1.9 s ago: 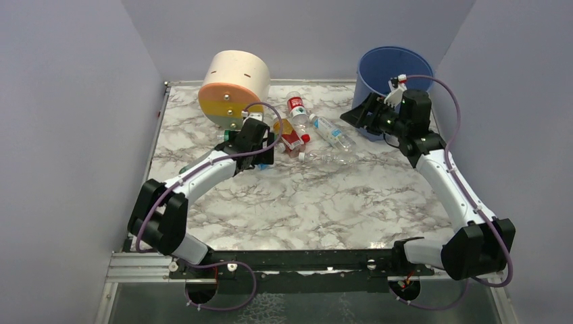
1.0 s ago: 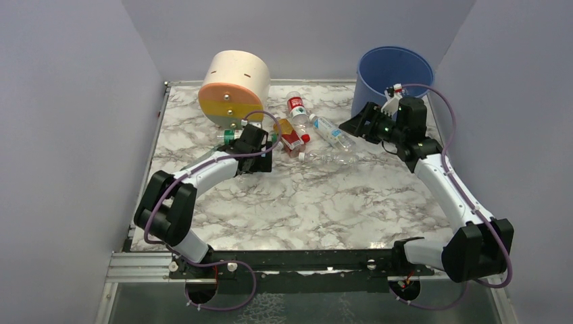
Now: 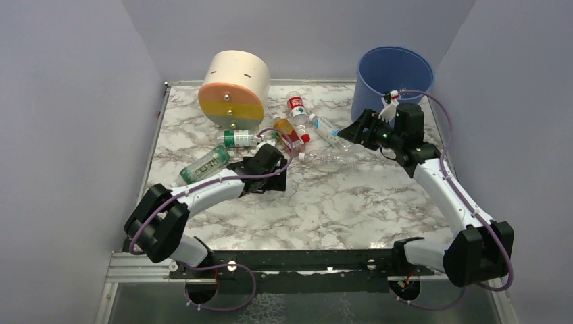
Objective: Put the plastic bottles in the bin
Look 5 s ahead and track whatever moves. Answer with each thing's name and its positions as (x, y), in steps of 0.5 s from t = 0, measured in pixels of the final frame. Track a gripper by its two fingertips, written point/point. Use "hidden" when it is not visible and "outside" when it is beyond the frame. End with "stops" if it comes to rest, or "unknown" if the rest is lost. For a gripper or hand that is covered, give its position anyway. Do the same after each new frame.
clear bottle with bright blue label: (267, 170) (267, 170) (266, 170) (265, 169) (270, 162) (281, 160) (294, 159) stops
robot's left gripper: (257, 182)/(282, 184) (258, 185)/(280, 186) (256, 188)/(277, 189) (258, 187)/(274, 188) (259, 183)/(275, 183) (270, 181)/(284, 183) (281, 182)/(294, 186) (283, 182)/(296, 187) (284, 183)/(296, 188) (282, 183)/(298, 189) (279, 177)/(300, 186)
robot's right gripper: (339, 133)/(351, 138) (338, 136)/(350, 141) (337, 136)/(350, 141) (337, 138)/(349, 143) (334, 140)/(346, 144) (318, 143)/(333, 148) (303, 144)/(318, 148) (292, 147)/(306, 151) (293, 148)/(304, 151) (292, 149)/(301, 151) (291, 150)/(299, 152)

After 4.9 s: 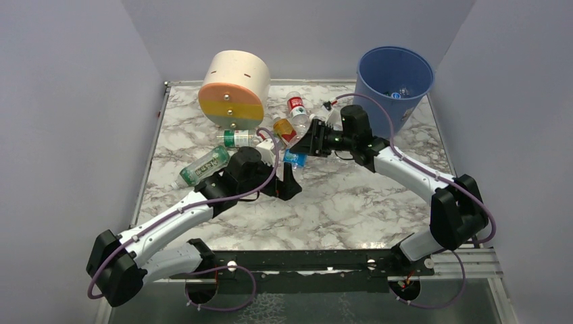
clear bottle with bright blue label: (295, 159) (295, 161) (302, 141) (323, 113) (368, 78) (399, 67) (407, 57) (405, 68) (401, 81) stops
robot's left gripper: (281, 180)/(301, 188) (272, 171)/(294, 179) (269, 168)/(291, 176) (268, 170)/(291, 179) (273, 174)/(294, 182) (274, 176)/(295, 184) (274, 175)/(296, 183) (275, 174)/(297, 182) (274, 172)/(298, 177) (274, 175)/(298, 177) (269, 162)/(294, 160)
robot's right gripper: (291, 150)/(299, 152) (291, 152)/(299, 154) (289, 135)/(298, 136) (324, 94)/(333, 98) (381, 61)/(387, 68) (412, 49)/(415, 59) (420, 43)/(424, 54) (419, 45)/(426, 58) (413, 49)/(421, 64) (394, 54)/(405, 66) (358, 87)/(370, 94)

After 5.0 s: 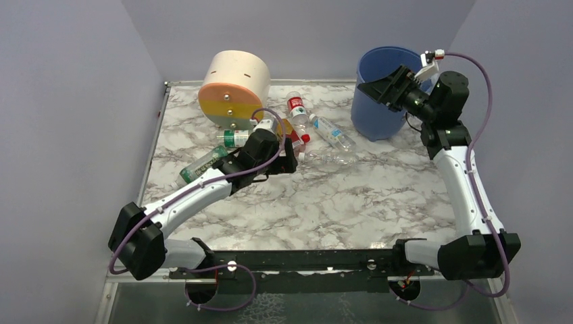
robot's left gripper: (270, 163)/(295, 162) (239, 152)/(264, 147) (256, 157)/(280, 153) (293, 167)/(314, 159) (297, 167)/(316, 156) (302, 164)/(320, 151) (304, 162)/(319, 151) (300, 167)/(311, 159) (286, 171)/(300, 163) (276, 164)/(298, 156) (271, 162)/(294, 157)
robot's right gripper: (359, 85)/(371, 92) (351, 103)/(363, 109) (350, 105)/(364, 110) (349, 115)/(363, 120) (350, 119)/(363, 123) (348, 125)/(362, 130) (347, 127)/(361, 132) (347, 128)/(361, 133) (346, 132)/(360, 137) (335, 141)/(350, 145) (319, 142)/(337, 141)

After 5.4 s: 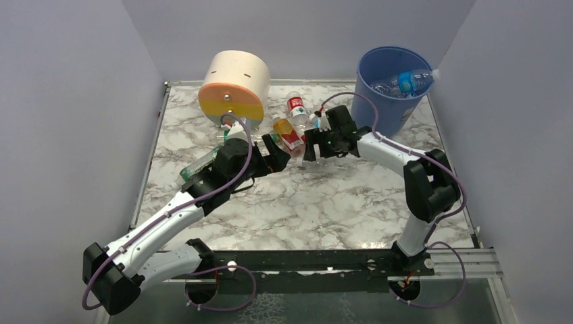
clear unlabelled bottle: (326, 163) (321, 172) (315, 180) (315, 177) (319, 134) (333, 83) (375, 49) (391, 48) (388, 65) (386, 74) (386, 75)
robot's right gripper: (305, 158)/(324, 153) (306, 171)/(326, 164) (304, 175)/(321, 169) (306, 173)/(321, 167) (297, 131)/(314, 125) (327, 74)/(344, 73) (373, 39)/(391, 43) (385, 36)/(401, 42) (380, 40)/(402, 49) (349, 56)/(372, 58) (323, 103)/(344, 99)

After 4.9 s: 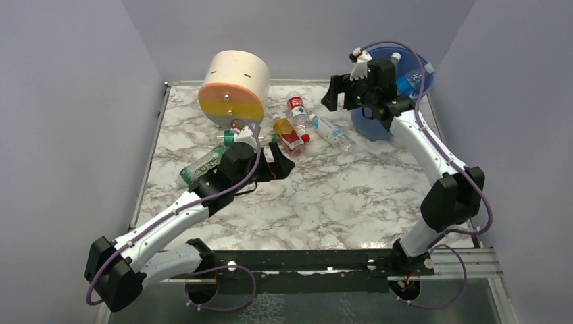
clear bottle with pale blue-white label: (332, 133) (332, 133) (332, 133) (332, 133) (331, 133) (326, 134) (321, 134) (318, 130) (317, 118) (317, 96) (331, 63)
robot's left gripper: (270, 165)/(293, 163) (276, 173)/(296, 171) (287, 173)/(304, 174) (288, 174)/(305, 175) (288, 174)/(305, 176) (288, 173)/(304, 176) (286, 175)/(303, 177) (285, 175)/(301, 178) (284, 176)/(301, 179) (283, 184)/(302, 184) (283, 190)/(303, 189)
robot's right gripper: (323, 100)/(345, 96) (315, 115)/(337, 107) (317, 127)/(339, 119) (318, 131)/(341, 125) (320, 138)/(341, 132) (322, 149)/(339, 145) (313, 155)/(329, 150) (314, 145)/(329, 142) (313, 137)/(329, 133) (311, 117)/(328, 113) (326, 84)/(344, 82)

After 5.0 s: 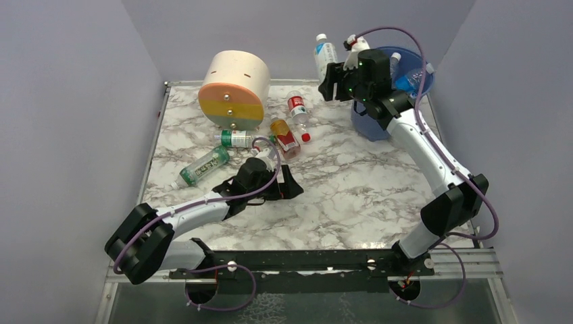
clear bottle with pale blue-white label: (328, 64) (378, 42) (389, 47) (384, 59) (379, 70) stops
robot's left gripper: (283, 190)/(303, 190) (284, 187)/(303, 186) (284, 180)/(303, 181) (283, 179)/(302, 180) (282, 179)/(301, 180) (278, 178)/(297, 179) (274, 182)/(292, 182) (267, 181)/(287, 180) stops
robot's right gripper: (322, 87)/(340, 84) (367, 58)/(385, 59) (378, 62)/(395, 66) (374, 67)/(397, 72) (374, 65)/(397, 70) (324, 86)/(347, 84) (301, 118)/(323, 112) (294, 128)/(316, 123) (290, 112)/(311, 108) (292, 112)/(311, 110) (292, 119)/(309, 118)

